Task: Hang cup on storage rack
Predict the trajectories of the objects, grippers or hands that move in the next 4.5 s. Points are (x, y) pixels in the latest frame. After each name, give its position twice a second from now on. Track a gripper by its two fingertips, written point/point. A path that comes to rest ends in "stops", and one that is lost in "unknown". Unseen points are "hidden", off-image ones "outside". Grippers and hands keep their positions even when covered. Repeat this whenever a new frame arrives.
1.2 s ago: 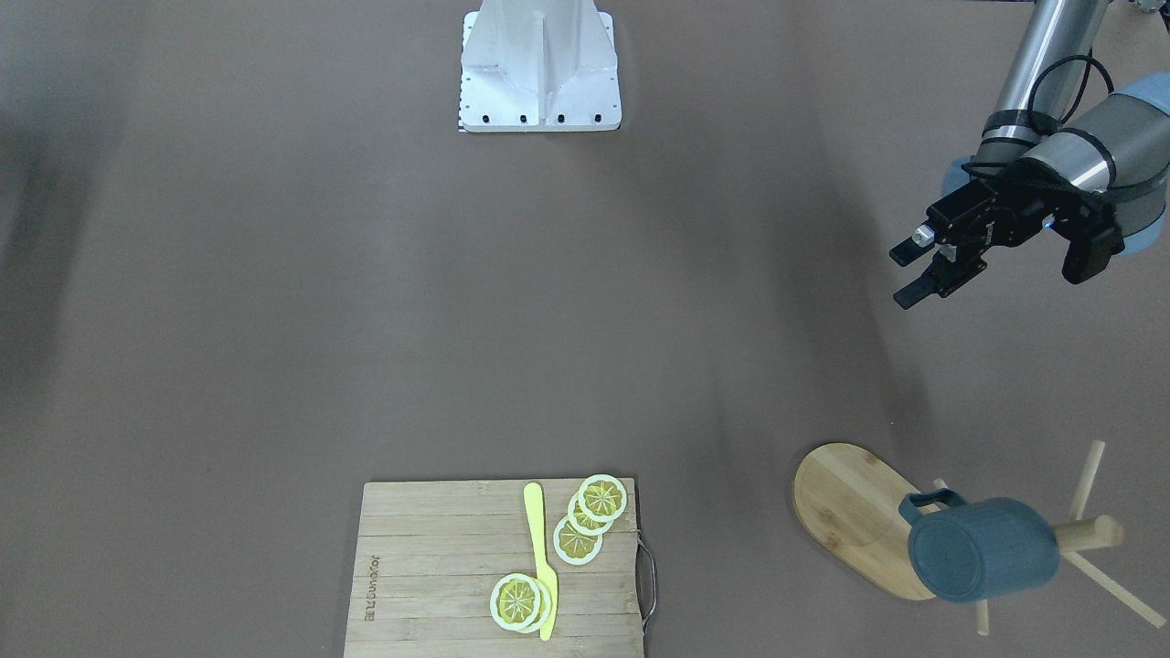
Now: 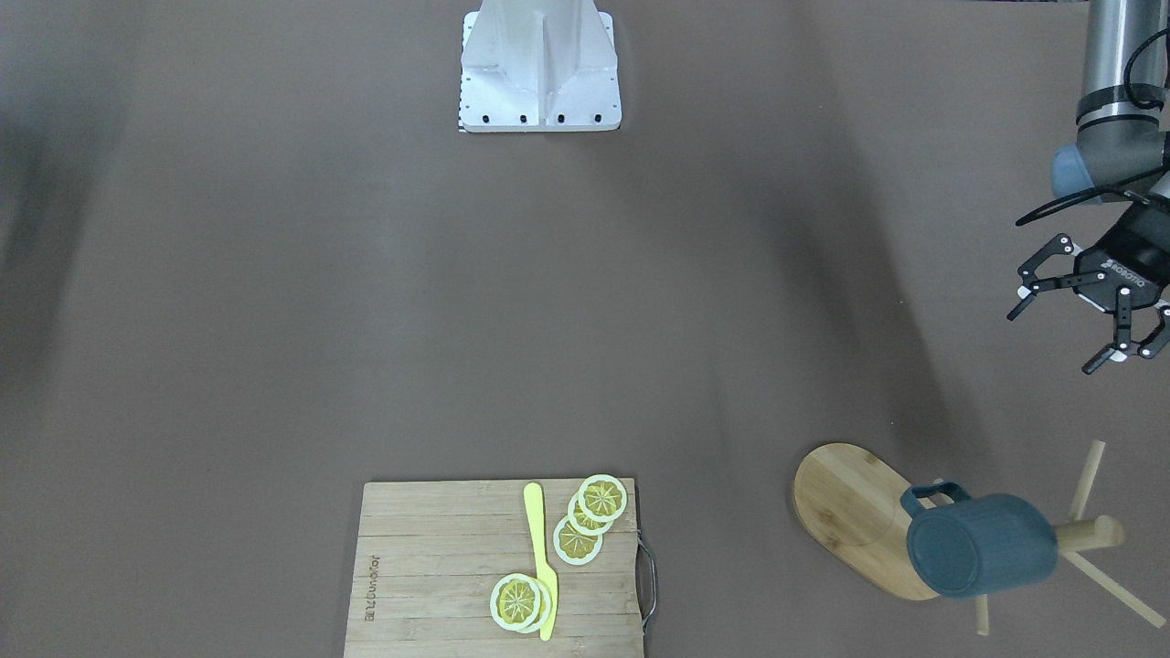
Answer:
robot's left gripper: (1079, 370)/(1009, 321) outside/(1102, 348) outside outside outside outside stops

